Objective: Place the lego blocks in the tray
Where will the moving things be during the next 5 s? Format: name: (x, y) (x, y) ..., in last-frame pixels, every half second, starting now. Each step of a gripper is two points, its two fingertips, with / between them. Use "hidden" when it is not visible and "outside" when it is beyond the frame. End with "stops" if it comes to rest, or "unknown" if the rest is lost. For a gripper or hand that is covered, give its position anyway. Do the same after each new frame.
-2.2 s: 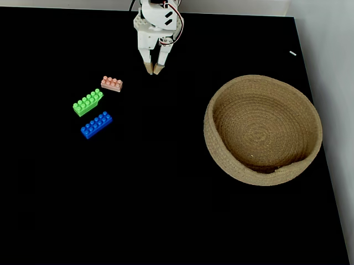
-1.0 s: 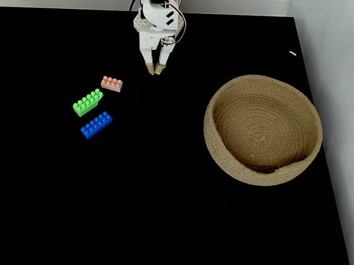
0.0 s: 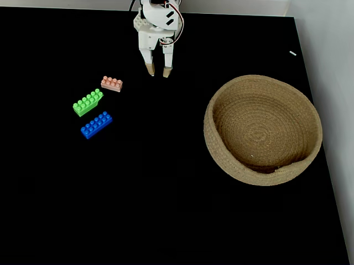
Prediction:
blue lego block: (96, 125) (96, 125) (96, 125) (96, 125) (96, 125) (95, 125) (95, 125) (107, 123) (172, 113) (238, 103) (257, 118)
white robot gripper: (153, 75)/(165, 77) (147, 77)/(166, 82) (118, 84)/(132, 96) (106, 100)/(118, 112) (97, 107)/(110, 120) (96, 111)/(108, 124) (95, 115)/(106, 127) (107, 117)/(117, 127) (167, 110)/(181, 113) (227, 102)/(245, 99) (235, 107)/(260, 103)

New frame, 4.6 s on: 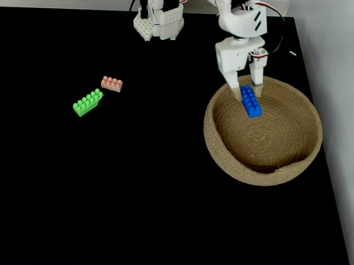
blue lego block: (251, 101) (259, 122) (263, 134) stops
green lego block: (88, 103) (88, 103) (88, 103) (88, 103) (88, 103) (88, 103) (88, 103) (90, 102) (118, 100) (190, 106) (238, 122)
white robot gripper: (240, 100)/(258, 97) (234, 108)/(261, 105) (179, 112)/(205, 115) (94, 107)/(113, 120) (79, 99)/(96, 115) (74, 96)/(91, 113) (79, 99)/(94, 114) (84, 101)/(96, 114) (111, 102)/(126, 111) (181, 113)/(201, 114) (234, 117)/(263, 110)

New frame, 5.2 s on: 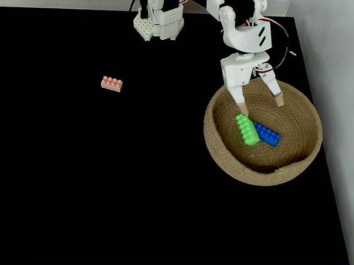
green lego block: (247, 130) (221, 133) stops
pink lego block: (112, 84) (112, 84) (112, 84) (112, 84) (112, 84) (111, 86) (105, 93) (92, 140) (85, 169) stops
white robot gripper: (246, 115)/(280, 106) (183, 110)/(215, 113) (118, 79)/(142, 88) (106, 76)/(130, 75) (101, 79)/(121, 72) (103, 87)/(119, 78) (102, 96)/(113, 91) (107, 96)/(114, 94) (111, 90)/(134, 88) (100, 89)/(137, 92) (87, 104)/(125, 110)

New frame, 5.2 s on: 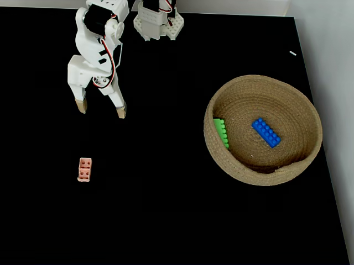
pink lego block: (85, 169) (85, 169) (85, 169) (85, 169) (92, 171) (95, 157) (161, 124) (243, 88) (245, 102) (246, 115) (247, 121)
white robot gripper: (84, 113)/(122, 118) (76, 140)/(115, 143) (71, 152)/(109, 156) (67, 165)/(103, 169) (81, 173)/(102, 177) (86, 159)/(104, 163) (153, 128)/(169, 128) (236, 94)/(250, 88) (195, 90)/(206, 86) (155, 86)/(162, 85) (143, 79)/(148, 78)

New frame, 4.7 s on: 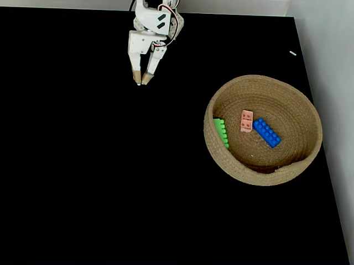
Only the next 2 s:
white robot gripper: (139, 84)/(144, 84) (146, 75)/(150, 75) stops

